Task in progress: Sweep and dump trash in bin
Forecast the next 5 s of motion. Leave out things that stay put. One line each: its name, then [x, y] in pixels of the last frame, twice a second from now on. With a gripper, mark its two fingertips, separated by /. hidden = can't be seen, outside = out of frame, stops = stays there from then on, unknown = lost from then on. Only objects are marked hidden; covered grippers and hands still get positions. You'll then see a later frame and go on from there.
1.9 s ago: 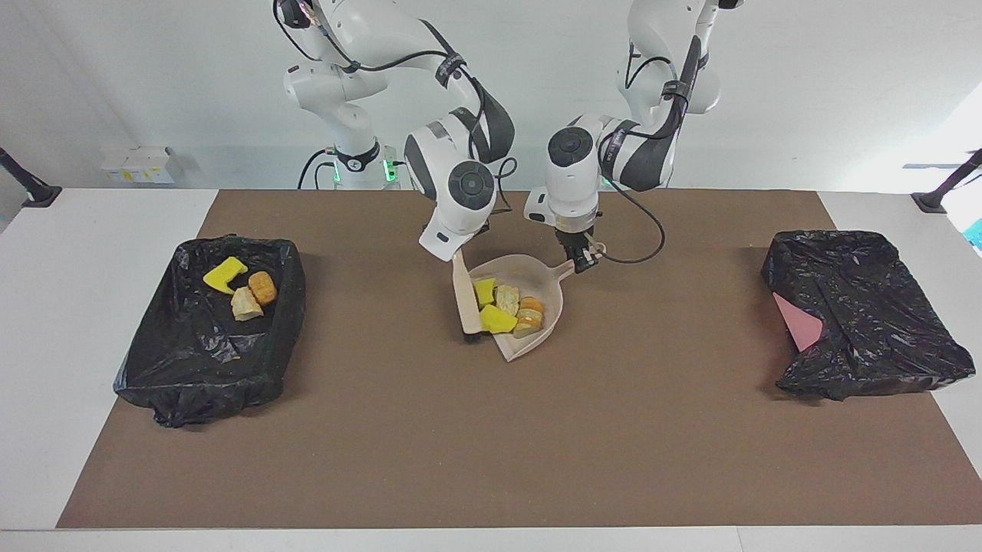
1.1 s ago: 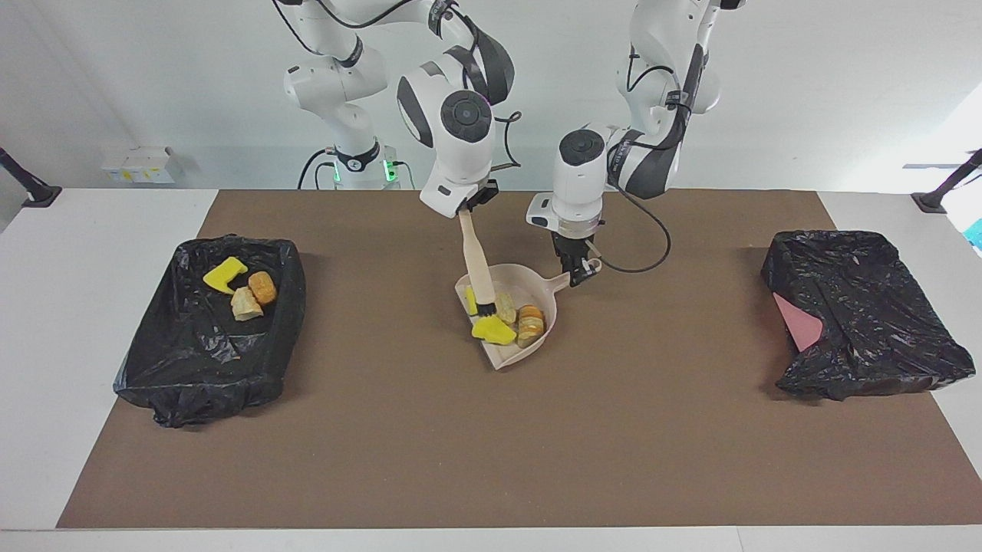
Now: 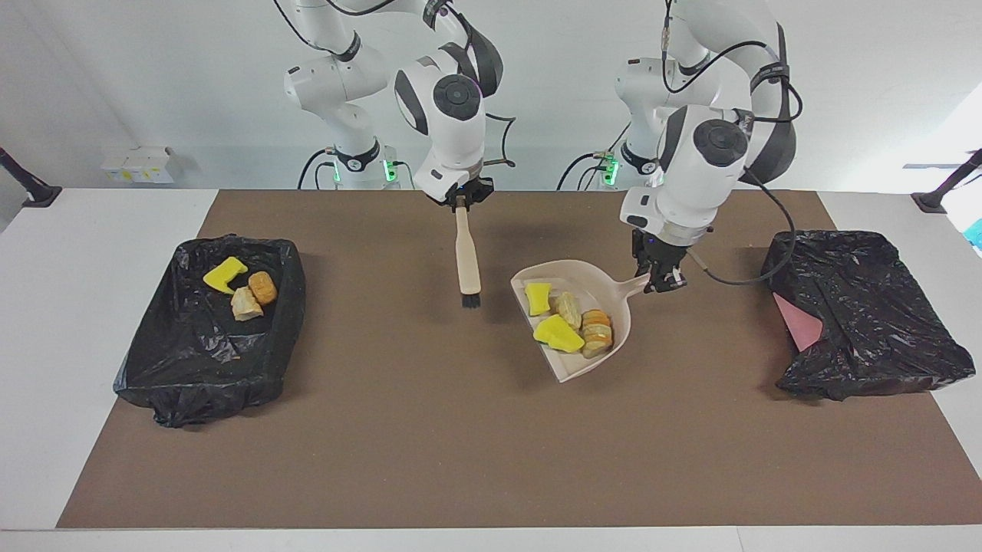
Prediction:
beige dustpan: [575, 314] [642, 304] [719, 284] [827, 259] [892, 275] [909, 278] [915, 263] [880, 255] [787, 272] [727, 288] [664, 300]
beige brush with black bristles: [466, 255] [480, 244] [453, 247] [442, 241] [490, 231] [511, 227] stops
small yellow sponge piece: [537, 297] [614, 282] [696, 261] [796, 237] [850, 253] [838, 267] stops
large yellow sponge piece: [558, 333] [624, 318] [704, 298] [812, 271] [865, 290] [853, 311] [843, 316] stops
pale bread piece: [568, 310] [636, 295] [716, 277] [819, 250] [878, 267] [860, 282] [849, 288] stops
golden-brown bread roll: [597, 333] [662, 324] [737, 307] [848, 279] [914, 295] [903, 308] [875, 316] stops
robot's left gripper: [642, 279]/[650, 291] [713, 276]/[720, 289] [790, 269]/[797, 282] [899, 235]/[909, 247] outside outside outside [954, 180]/[969, 191] [830, 201]/[846, 209] [743, 217]/[759, 221] [661, 227]/[677, 229]
robot's right gripper: [455, 209]/[466, 208] [471, 202]/[481, 202] [451, 204]/[461, 204] [438, 200]/[448, 200] [481, 194]/[491, 193] [503, 192]/[512, 191] [502, 192]/[512, 192] [494, 197]/[518, 197] [487, 219]/[521, 218] [411, 237]/[452, 241] [323, 219]/[372, 223]

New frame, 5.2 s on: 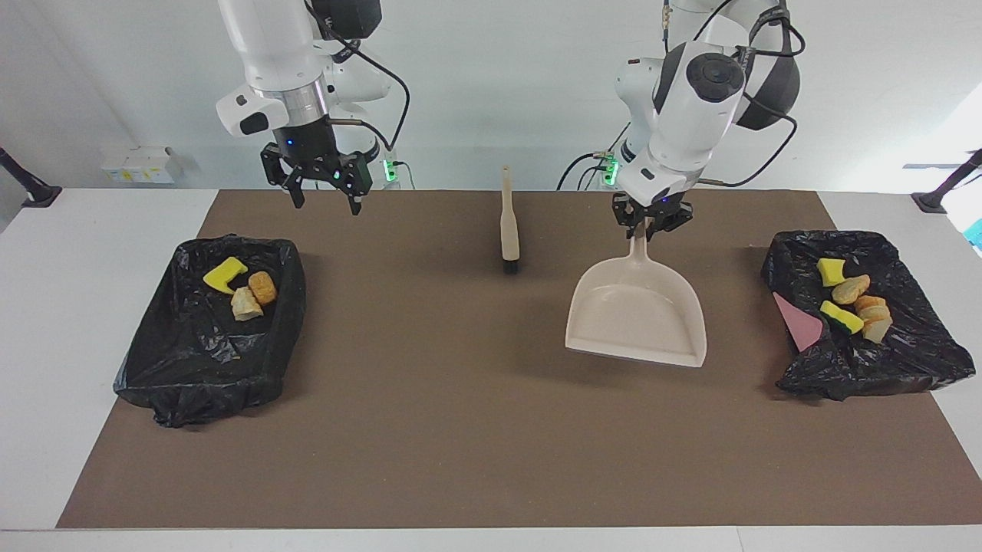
beige dustpan: [637, 307] [573, 335] [538, 355] [527, 363] stops
robot's left gripper: [631, 236]/[647, 238] [564, 267]/[579, 268] [530, 291]/[544, 292] [511, 298]/[538, 299] [520, 299]/[562, 299] [576, 309]/[620, 309] [672, 295]/[720, 300] [723, 273]/[772, 276] [740, 254]/[794, 256] [742, 249]/[795, 251] [748, 247]/[802, 248]
robot's right gripper: [302, 205]/[354, 212] [266, 189]/[318, 200] [260, 196]/[313, 208] [255, 194]/[307, 204] stops

